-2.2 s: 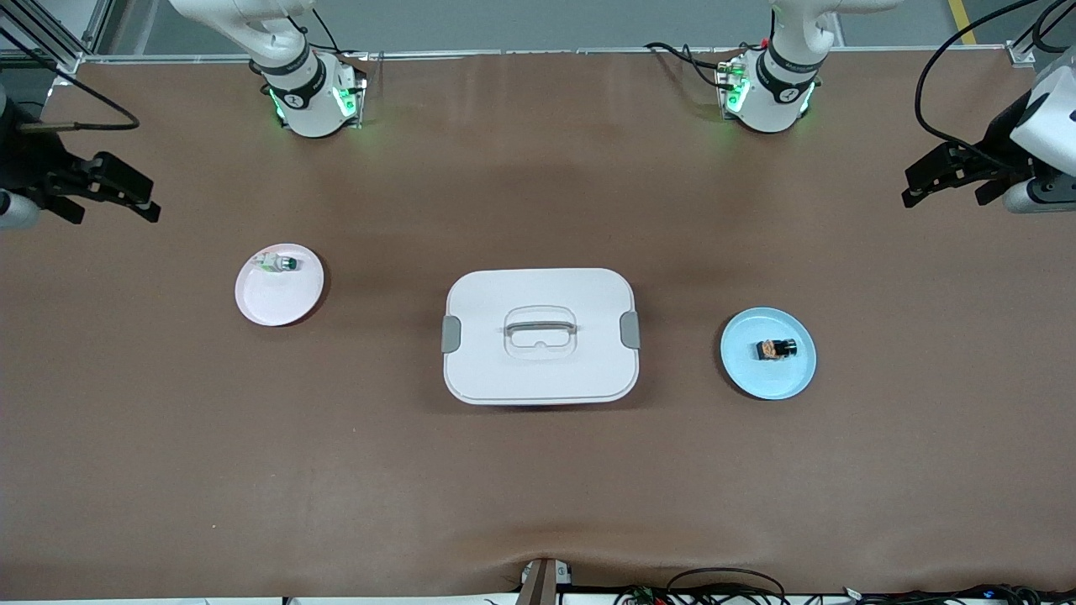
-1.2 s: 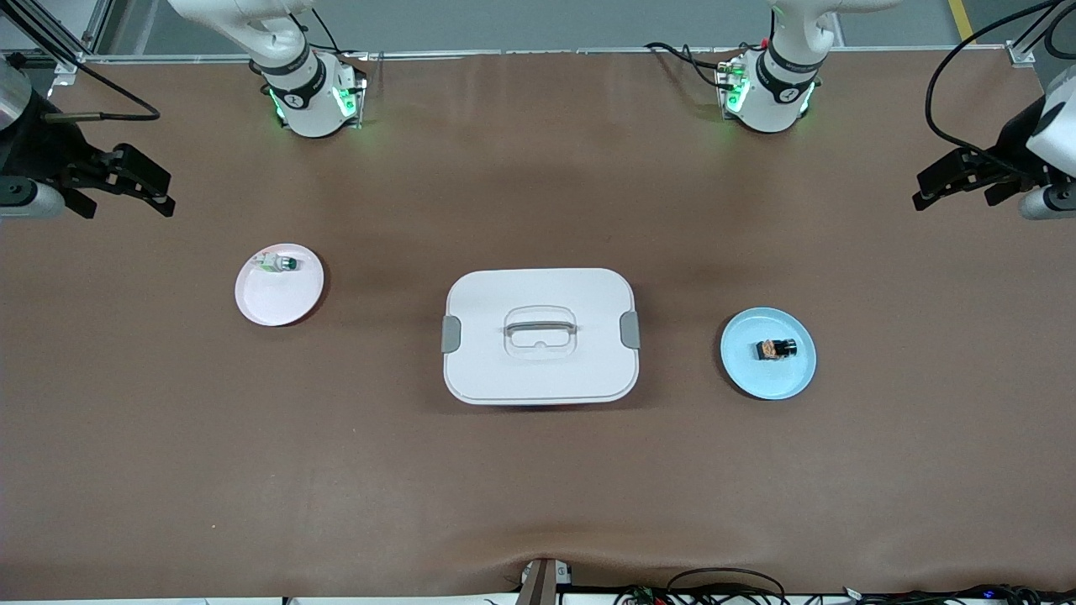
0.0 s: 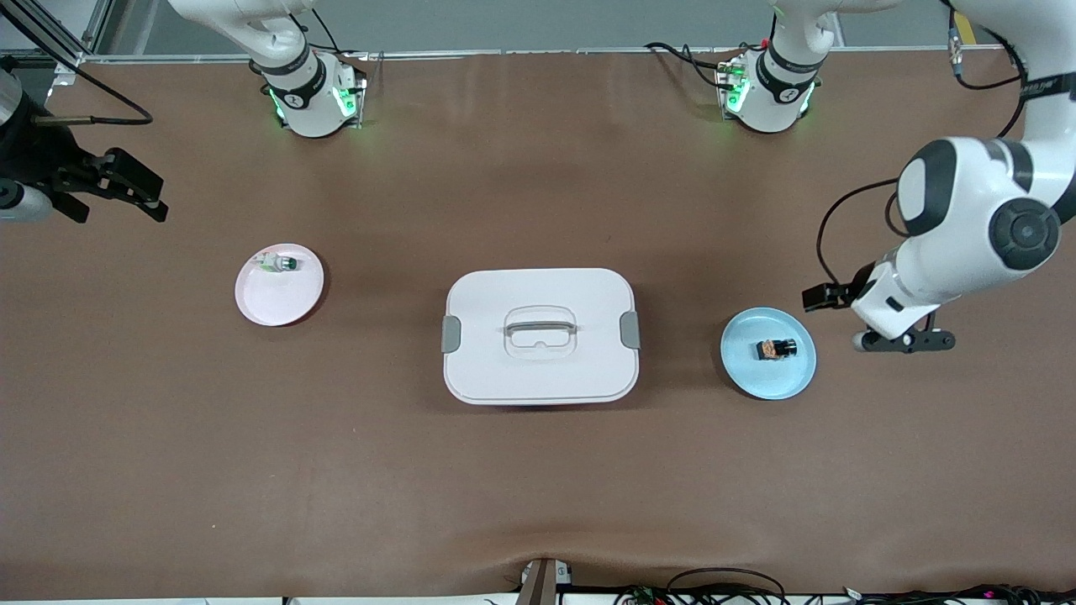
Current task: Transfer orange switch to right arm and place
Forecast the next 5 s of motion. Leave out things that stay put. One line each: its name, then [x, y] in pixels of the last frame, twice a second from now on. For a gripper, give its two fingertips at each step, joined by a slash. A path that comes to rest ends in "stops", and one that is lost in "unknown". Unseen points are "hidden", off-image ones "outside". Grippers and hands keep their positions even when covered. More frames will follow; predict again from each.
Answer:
robot's left gripper: [809, 308]/[861, 307] [785, 340]/[833, 340] [765, 353]/[811, 353] [758, 351]/[803, 348] [762, 353]/[807, 345] [758, 355]/[802, 347] [754, 352]/[797, 345] [754, 354]/[797, 347] [754, 354]/[797, 347] stops

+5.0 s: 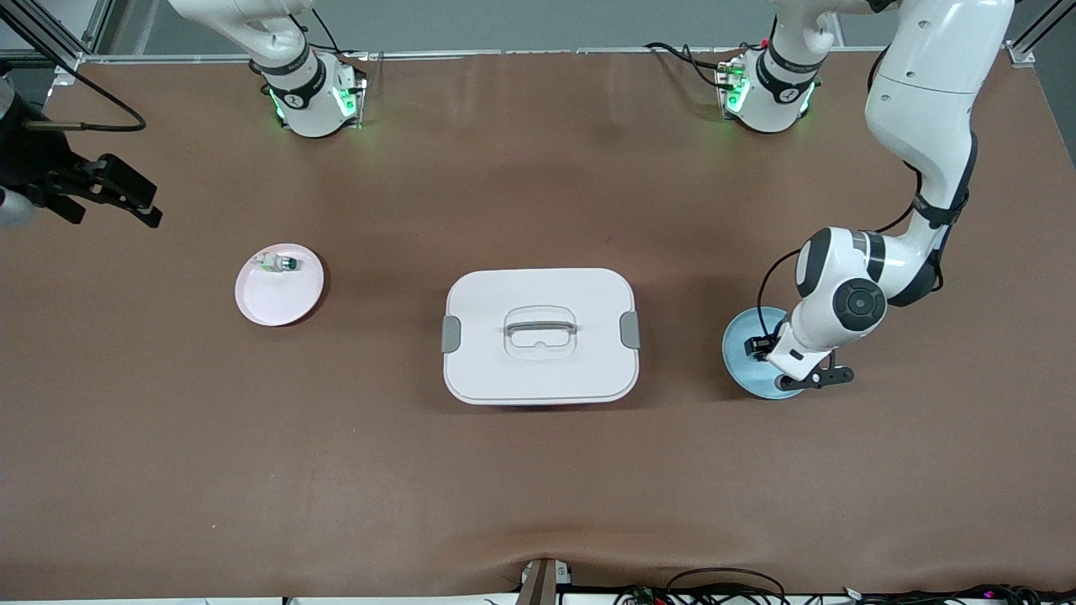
orange and black switch: [773, 350] [767, 345] [769, 303] [745, 266] [685, 236] [617, 227] [555, 227] [508, 221] [481, 205] [476, 203] [472, 202]
robot's left gripper: [756, 351]/[788, 346] [760, 348]/[793, 341] [765, 309]/[799, 298] [740, 268]/[768, 246] [672, 240]/[697, 211] [608, 242]/[626, 208] [541, 242]/[551, 202] [500, 245]/[506, 203] [468, 215]/[476, 174] stops
robot's right gripper: [85, 218]/[156, 221] [71, 218]/[141, 224] [74, 217]/[144, 223] [78, 220]/[147, 224] [80, 222]/[148, 229] [100, 216]/[163, 228] [195, 211]/[246, 220] [253, 213]/[305, 215] [352, 239]/[398, 236] [395, 234]/[436, 225] [426, 208]/[470, 191]

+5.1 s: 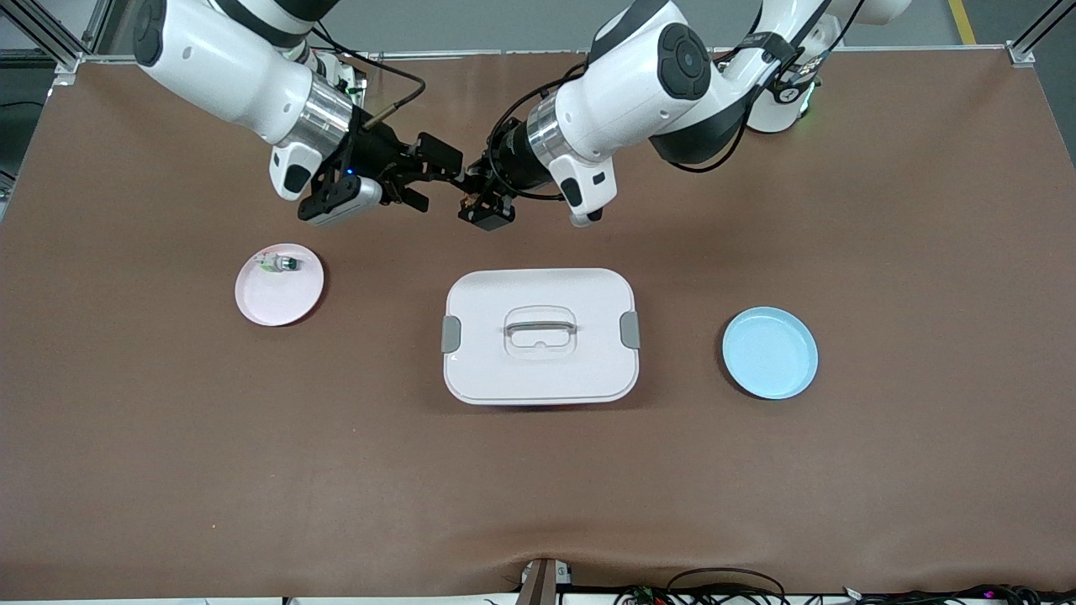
orange and black switch: [471, 202] [471, 202] [471, 202] [471, 202] [471, 202] [471, 202] [472, 203] [474, 205] [476, 208] [440, 216] [388, 237]
robot's left gripper: [463, 216]/[471, 175] [463, 216]/[471, 175] [463, 216]/[471, 175] [463, 216]/[471, 175] [463, 217]/[471, 176] [463, 218]/[471, 176] [467, 225]/[479, 173] [489, 247]/[504, 198] [550, 285]/[564, 237] [616, 316]/[629, 266] [691, 342]/[724, 300]
robot's right gripper: [430, 206]/[474, 189] [433, 205]/[476, 188] [442, 204]/[486, 186] [460, 208]/[493, 195] [474, 206]/[492, 199] [474, 206]/[492, 199] [480, 201]/[497, 194] [476, 206]/[493, 199] [473, 205]/[490, 198] [440, 217]/[457, 207] [373, 240]/[390, 227]

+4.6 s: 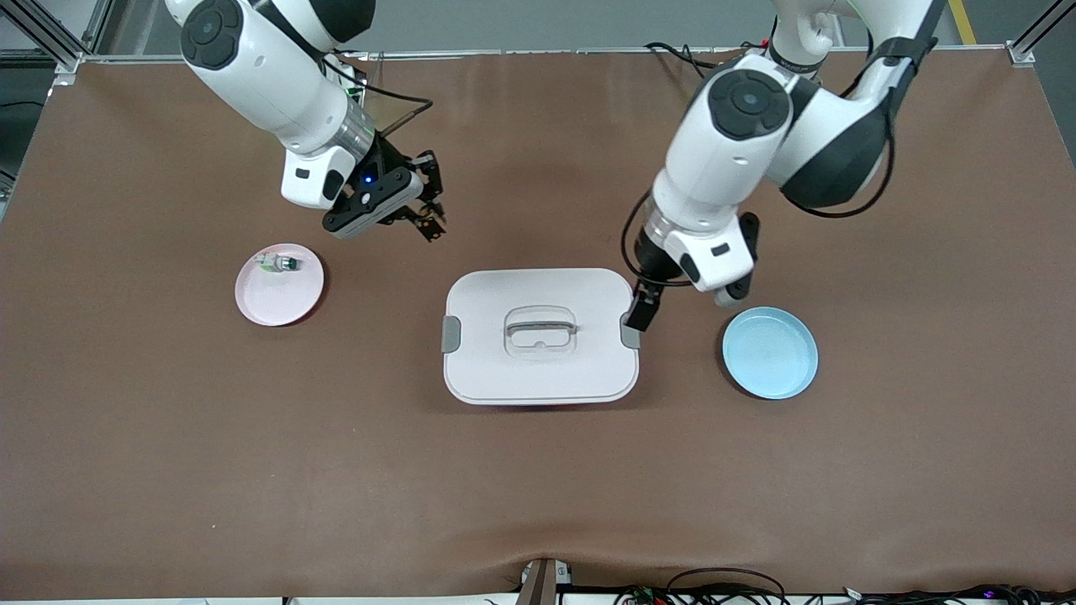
orange and black switch: [430, 218] [377, 242] [358, 248] [338, 255] [318, 261] hidden hidden [277, 294] stops
robot's left gripper: [631, 323]/[645, 273] [712, 340]/[750, 302] [808, 333]/[859, 308] [882, 313]/[944, 302] [929, 299]/[995, 292] [944, 278]/[1011, 269] [950, 266]/[1017, 257] [945, 262]/[1013, 253] [930, 260]/[999, 254] [942, 227]/[1013, 220] [930, 227]/[1001, 220]
robot's right gripper: [423, 222]/[441, 211] [365, 245]/[381, 231] [347, 251]/[362, 236] [328, 259]/[342, 243] [302, 265]/[314, 249] [289, 280]/[298, 263] [274, 296]/[281, 280] [267, 299]/[273, 284] stops

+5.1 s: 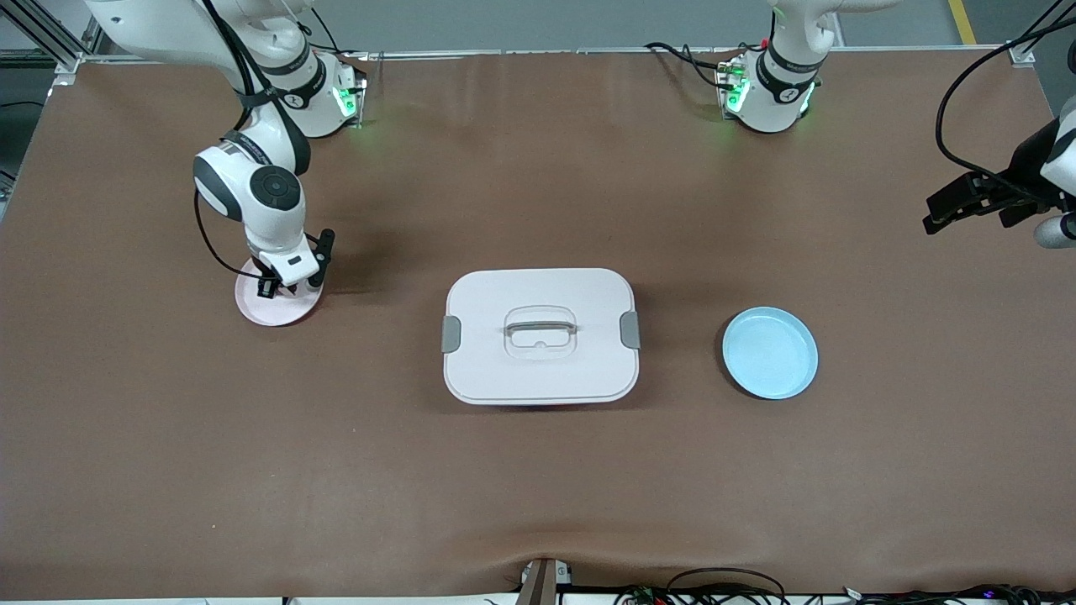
robot's right gripper: [269, 293]/[273, 279] [274, 299]/[278, 285] [272, 307]/[279, 282] [266, 315]/[278, 278] [238, 320]/[254, 281] [209, 296]/[243, 255] [173, 284]/[219, 244] [126, 273]/[180, 240] [82, 241]/[155, 224] [69, 233]/[144, 220] [71, 230]/[146, 217]

